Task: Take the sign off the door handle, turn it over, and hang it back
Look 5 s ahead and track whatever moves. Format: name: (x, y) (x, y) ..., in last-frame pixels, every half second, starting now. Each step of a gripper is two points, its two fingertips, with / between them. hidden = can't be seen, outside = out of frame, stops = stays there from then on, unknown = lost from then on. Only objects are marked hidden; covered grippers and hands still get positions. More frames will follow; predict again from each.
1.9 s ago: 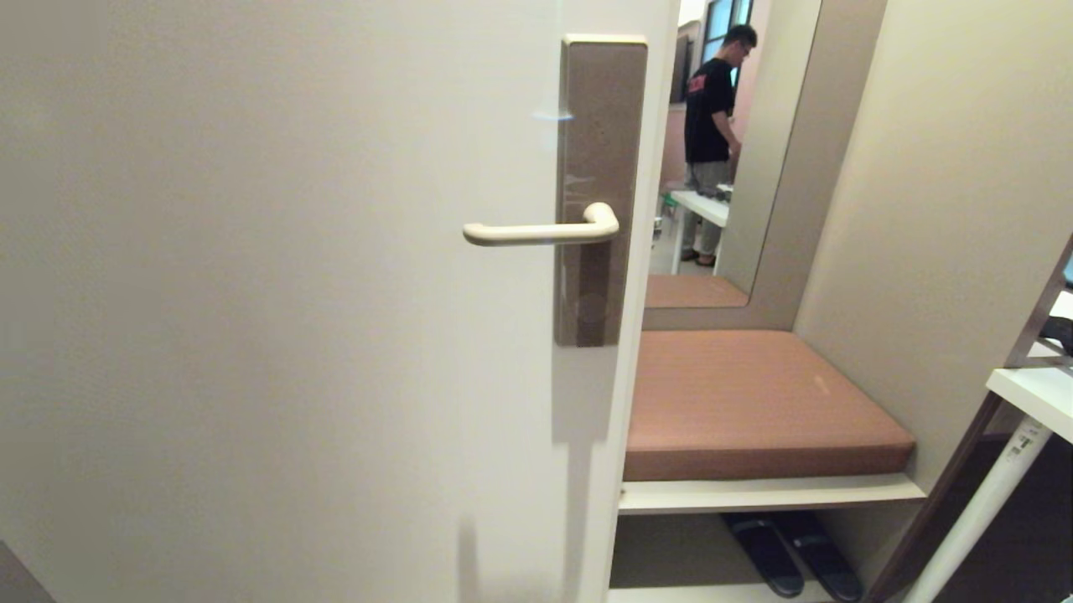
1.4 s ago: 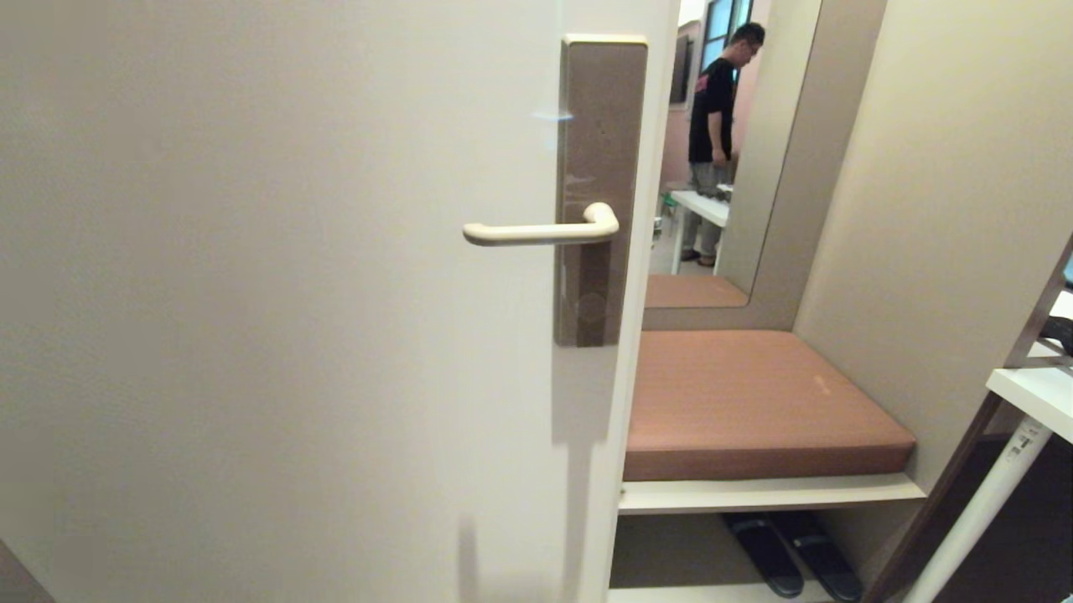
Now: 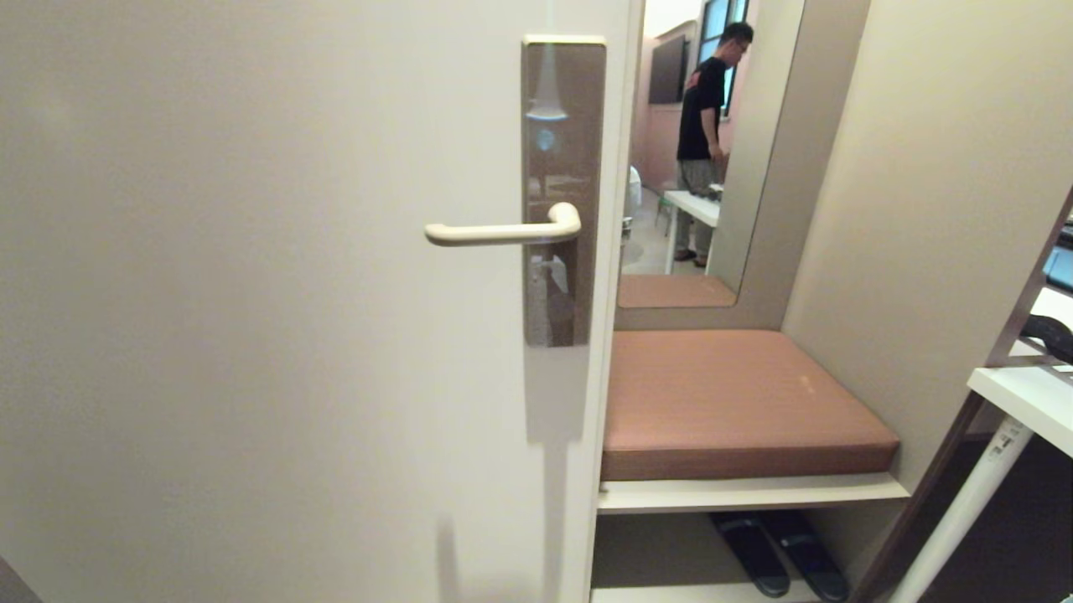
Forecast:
blue do-not-disturb sign: hidden hidden hidden hidden hidden hidden hidden hidden (1043, 322) (937, 329) (829, 329)
robot's right gripper: outside outside outside outside outside outside outside outside (1065, 327)/(1067, 325) (878, 359)/(879, 357) (749, 341)/(750, 339)

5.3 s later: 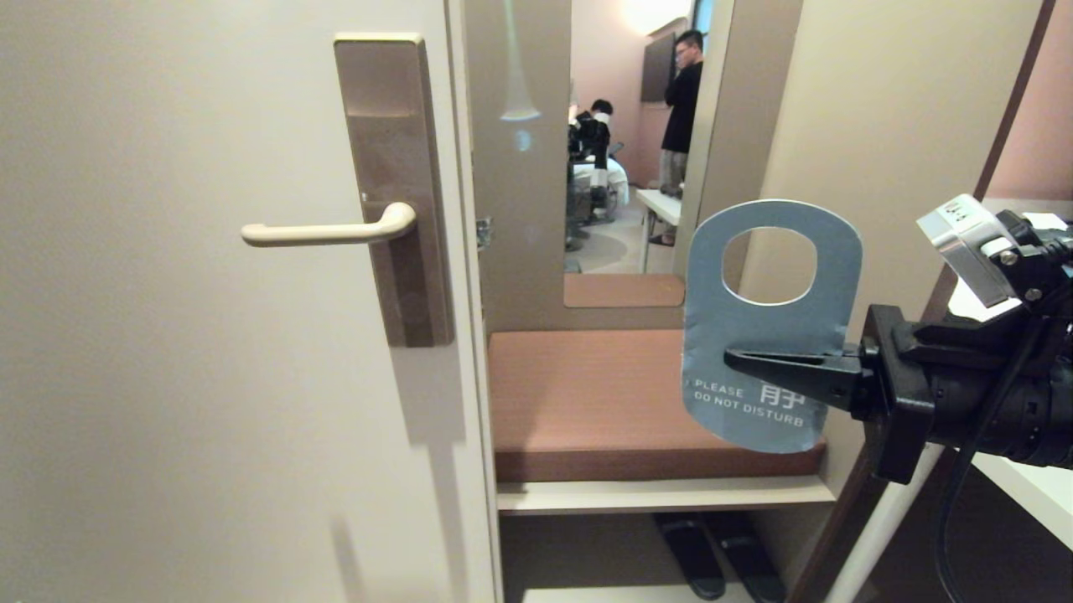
blue do-not-disturb sign: (770, 327) (760, 313) (732, 311) (703, 310) (692, 317) (678, 332) (636, 307) (590, 323) (554, 346) (526, 355) (512, 367)
robot's left gripper: outside (134, 471)/(135, 473) (313, 419)/(314, 421) (393, 431)/(394, 433) (416, 408)/(444, 466) (432, 390)/(477, 483) (456, 389)/(509, 497) (485, 411)/(546, 550) (509, 422)/(579, 588) (535, 422)/outside (555, 447)/outside
robot's right gripper: (728, 346)/(729, 344) (717, 333)/(718, 331) (694, 352)/(694, 349) (650, 348)/(650, 345) (643, 355)/(643, 352) (627, 381)/(627, 377) (582, 356)/(581, 352) (530, 389)/(530, 385) (503, 412)/(503, 407) (461, 456)/(461, 449) (456, 460)/(456, 453)

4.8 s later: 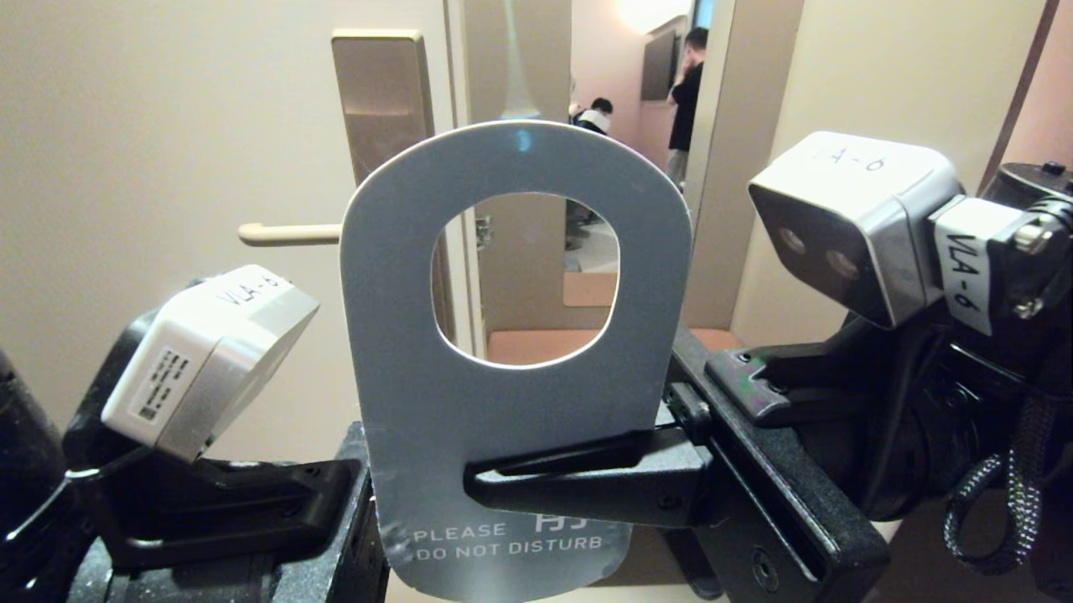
blue do-not-disturb sign: (513, 362) (510, 375) (499, 398) (509, 418) (502, 465) (431, 477) (365, 442) (344, 424) (320, 416) (275, 469) (213, 534)
robot's left gripper: (548, 438)/outside (560, 456)/outside (577, 493)/(617, 596) (589, 522)/(601, 553) (584, 529)/(595, 560) (535, 543)/(544, 572) (462, 488)/(468, 507) (444, 466)/(450, 482) (437, 470)/(442, 487) (414, 502)/(418, 522) (379, 541)/(381, 566)
robot's right gripper: (456, 460)/(456, 453) (453, 474)/(454, 466) (444, 497)/(444, 489) (449, 511)/(449, 503) (447, 578)/(461, 429) outside/(487, 395) (549, 515)/(548, 349) (623, 441)/(614, 336) (685, 312)/(686, 310) (854, 387)/(855, 386) (911, 441)/(912, 439)

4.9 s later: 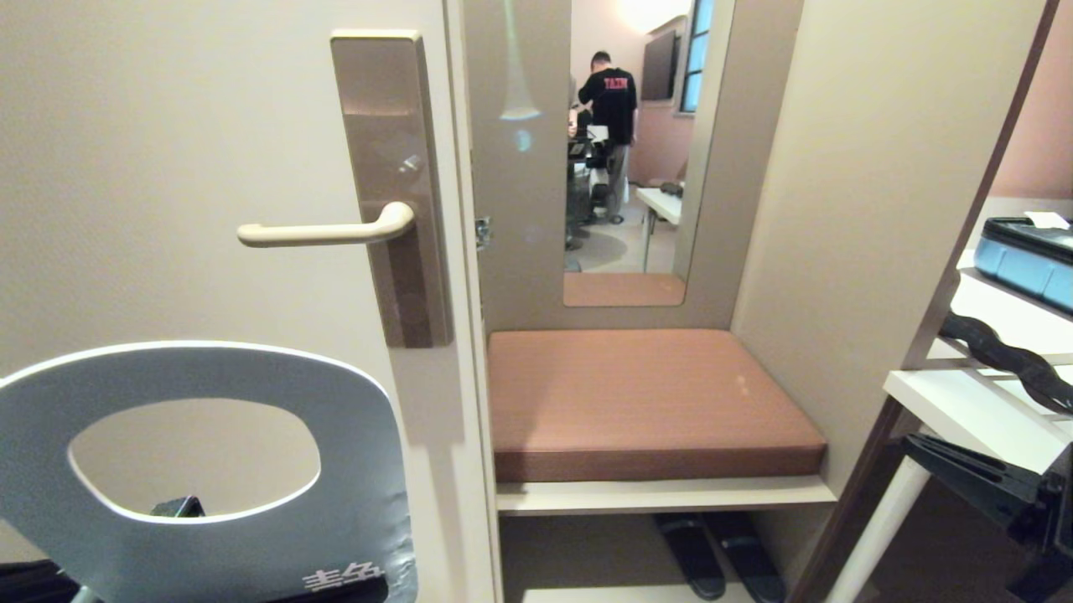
blue do-not-disturb sign: (215, 531) (202, 551) (169, 557) (134, 559) (88, 525) (44, 490) (30, 434) (20, 377) (73, 317) (127, 306) (145, 301)
robot's left gripper: (382, 539)/(384, 563) (375, 550)/(376, 576) (359, 561)/(359, 588) (319, 548)/(321, 572) (260, 553)/(258, 580) (198, 496)/(202, 511) (103, 484)/(114, 488) (93, 417)/(105, 413) (138, 364)/(150, 357) (180, 354)/(192, 347) (200, 346)/(211, 339)
robot's right gripper: (903, 434)/(904, 433) (971, 531)/(972, 529) (1032, 598)/(1034, 597) outside outside stops

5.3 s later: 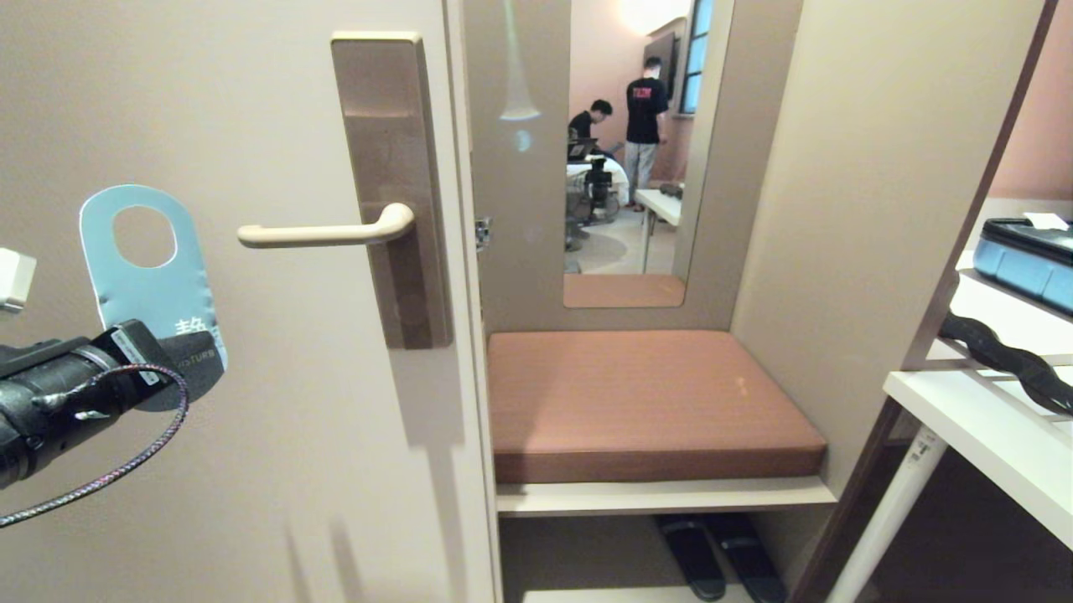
blue do-not-disturb sign: (154, 298) (168, 293) (196, 286) (212, 283) (225, 280) (237, 276) (251, 272) (267, 278) (281, 283) (296, 287) (316, 291)
robot's left gripper: (192, 344)/(203, 337) (203, 340)/(214, 334) (227, 332)/(238, 327) (238, 323)/(248, 318) (248, 330)/(259, 325) (263, 324)/(273, 320) (278, 314)/(289, 310) (291, 320)/(302, 316) (293, 330)/(304, 326) (311, 332)/(322, 329) (329, 338)/(341, 335)

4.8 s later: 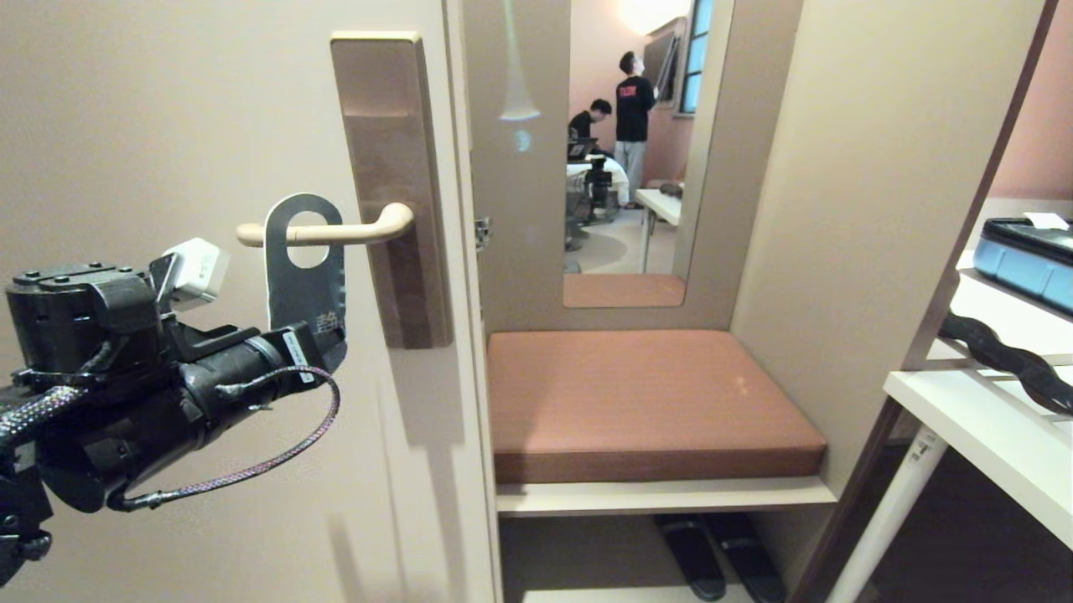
blue do-not-disturb sign: (307, 290) (331, 294) (345, 296) (356, 298) stops
robot's left gripper: (321, 335)/(332, 332) (340, 341)/(352, 338) (351, 336)/(363, 333) (369, 339)/(380, 336) (380, 343)/(391, 341) (387, 346)/(399, 344) (370, 343)/(421, 335) (359, 345)/(432, 333) (321, 375)/(405, 364) (269, 417)/(361, 415) (267, 416)/(340, 414)

